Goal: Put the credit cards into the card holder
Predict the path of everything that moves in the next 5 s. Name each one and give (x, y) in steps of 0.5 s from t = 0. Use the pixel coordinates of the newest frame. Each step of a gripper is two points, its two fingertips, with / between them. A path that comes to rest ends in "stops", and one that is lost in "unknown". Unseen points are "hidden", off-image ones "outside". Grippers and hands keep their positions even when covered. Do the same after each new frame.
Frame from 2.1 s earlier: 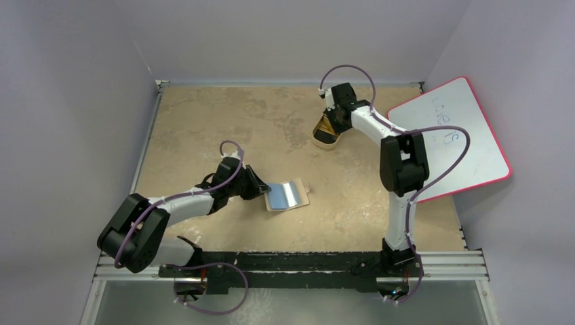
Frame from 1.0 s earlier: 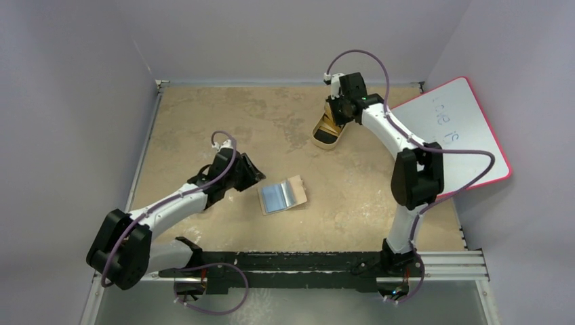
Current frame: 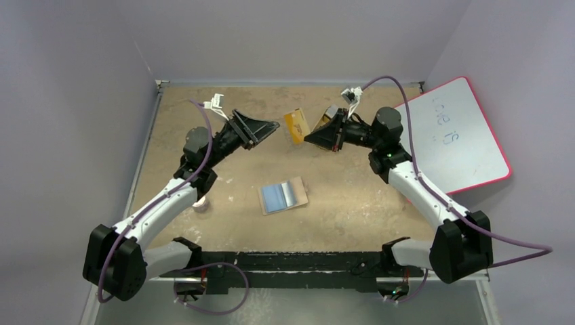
gold credit card: (296, 126) (295, 133) (293, 139) (294, 141) (295, 142) (295, 139) (294, 147) (294, 153) (292, 156) (292, 157) (291, 161)
silver card with black stripe: hidden hidden (293, 137) (292, 137) (292, 137) (291, 133) (290, 141) (290, 148) (289, 151) (288, 152) (286, 156)
robot's left gripper: (275, 127)/(278, 123) (281, 125)/(281, 125) (282, 127)/(282, 127) (283, 134)/(283, 134) (281, 139)/(284, 137) (284, 142)/(287, 139) (276, 141)/(281, 138) (277, 136)/(281, 134) (282, 141)/(285, 139) (285, 142)/(285, 141) (284, 147)/(284, 147)
robot's right gripper: (305, 137)/(305, 137) (300, 147)/(300, 147) (299, 149)/(300, 146) (298, 140)/(298, 140) (297, 136)/(297, 136) (298, 130)/(298, 130) (297, 136)/(297, 136) (297, 145)/(297, 145) (295, 147)/(295, 147) (294, 147)/(294, 147) (294, 153)/(294, 153)

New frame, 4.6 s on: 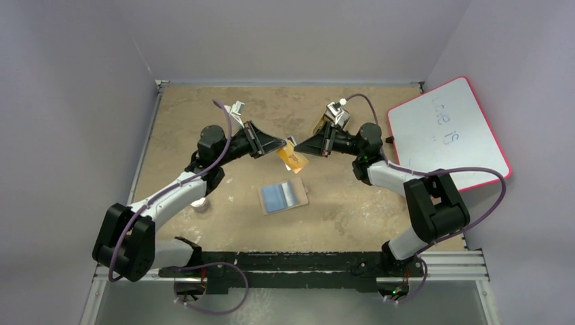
gold credit card: (292, 157) (291, 162) (290, 164) (290, 168) (290, 173) (284, 184) (285, 187) (287, 190) stops
silver card with black stripe: (287, 153) (285, 157) (284, 160) (281, 161) (268, 160) (256, 190) (259, 200) (261, 207) stops
robot's left gripper: (285, 142)/(285, 142) (283, 148)/(284, 148) (283, 148)/(283, 148) (280, 151)/(280, 151) (265, 145)/(265, 144) (253, 178)/(254, 178) (257, 196)/(258, 196) stops
robot's right gripper: (294, 148)/(294, 148) (295, 156)/(295, 156) (296, 161)/(296, 161) (296, 164)/(296, 164) (298, 170)/(298, 170) (290, 182)/(290, 182) (292, 185)/(292, 185) (292, 187)/(292, 187) (292, 188)/(292, 188) (290, 190)/(290, 190) (291, 193)/(291, 193)

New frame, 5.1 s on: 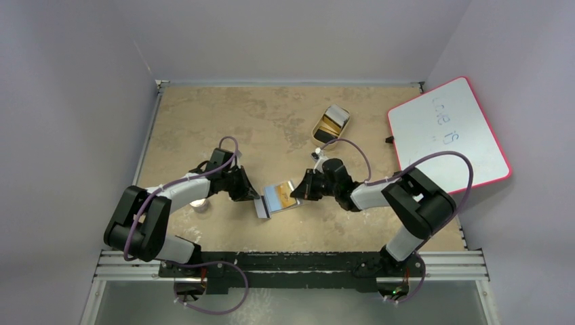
robot's right gripper: (291, 194)/(291, 194) (287, 195)/(290, 195) (286, 193)/(286, 193) (287, 195)/(291, 195) (289, 191)/(293, 190) (282, 194)/(284, 193) (280, 194)/(283, 194) (281, 194)/(287, 193) (280, 191)/(286, 189) (272, 194)/(275, 193) (277, 193)/(280, 192)

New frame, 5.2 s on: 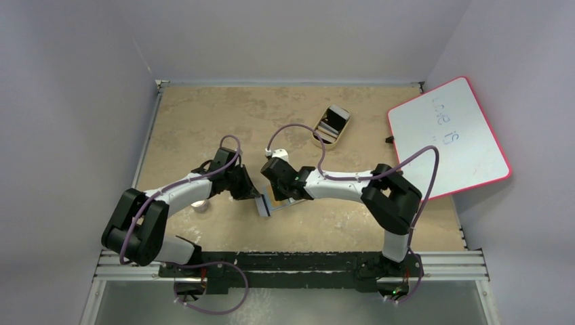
gold credit card: (276, 197) (276, 197) (284, 188) (282, 189) (282, 189) hidden (297, 189) stops
silver card with black stripe: (262, 206) (262, 206) (261, 206) (254, 198) (268, 192) (278, 183) (284, 183) (280, 179) (282, 176) stops
robot's left gripper: (258, 195)/(259, 194) (258, 195)/(259, 195) (257, 195)/(257, 194) (252, 186)/(252, 186) (263, 182)/(263, 181) (274, 173)/(274, 173) (278, 172)/(279, 172) (274, 166)/(274, 165) (277, 163)/(278, 162) stops
robot's right gripper: (278, 193)/(280, 192) (280, 192)/(280, 192) (287, 186)/(287, 186) (286, 186)/(286, 186) (285, 187)/(285, 187) (292, 182)/(297, 182) (297, 173)/(304, 172) (289, 178)/(295, 175) (292, 174)/(295, 172) (290, 173)/(291, 172) (290, 172)/(290, 172)

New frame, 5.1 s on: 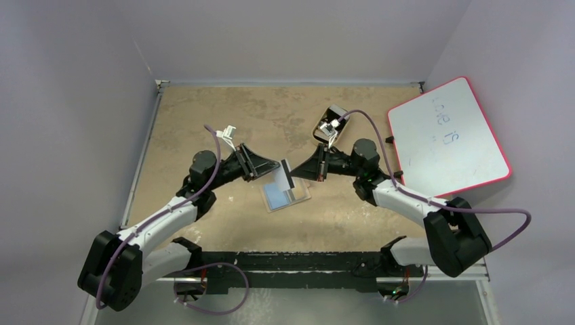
silver card with black stripe: (284, 176) (288, 182) (289, 188) (289, 187) (289, 189) (289, 190) (284, 193) (280, 194) stops
robot's left gripper: (276, 165)/(278, 163) (258, 178)/(263, 175) (259, 190)/(261, 189) (263, 192)/(264, 192) (261, 195)/(262, 195) (261, 195)/(262, 195) (262, 195)/(262, 195) (262, 195)/(262, 195) (262, 195)/(263, 195) (263, 195)/(263, 195) (258, 191)/(267, 186)
robot's right gripper: (290, 172)/(290, 172) (294, 179)/(294, 179) (293, 181)/(293, 181) (294, 183)/(294, 183) (296, 187)/(296, 187) (296, 186)/(296, 186) (291, 190)/(291, 190) (285, 191)/(286, 191) (284, 189)/(288, 189) (281, 192)/(282, 193) (284, 184)/(289, 183)

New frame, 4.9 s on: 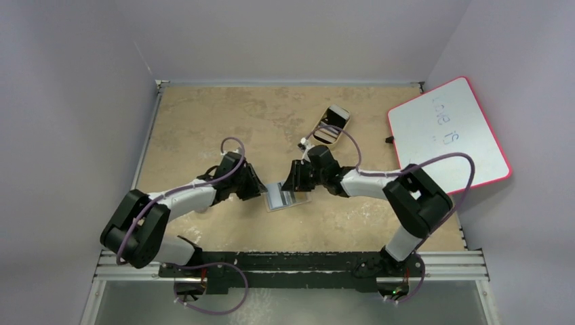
black credit card: (335, 119) hidden (335, 119) (335, 119) (335, 119) (335, 119) (335, 119) (335, 118) (333, 117) (328, 105) (295, 135)
robot's left gripper: (260, 193)/(266, 190) (250, 164)/(265, 160) (240, 164)/(258, 164) (237, 164)/(256, 166) (237, 165)/(257, 167) (237, 165)/(257, 167) (238, 165)/(257, 167) (238, 166)/(257, 168) (235, 166)/(256, 167) (238, 168)/(258, 166) (252, 152)/(263, 147)
robot's right gripper: (282, 188)/(287, 188) (304, 135)/(314, 133) (333, 109)/(345, 105) (339, 115)/(350, 108) (338, 112)/(348, 105) (338, 115)/(348, 107) (341, 113)/(348, 108) (345, 110)/(347, 108) (338, 111)/(338, 111) (328, 104)/(328, 104) (299, 136)/(299, 136)

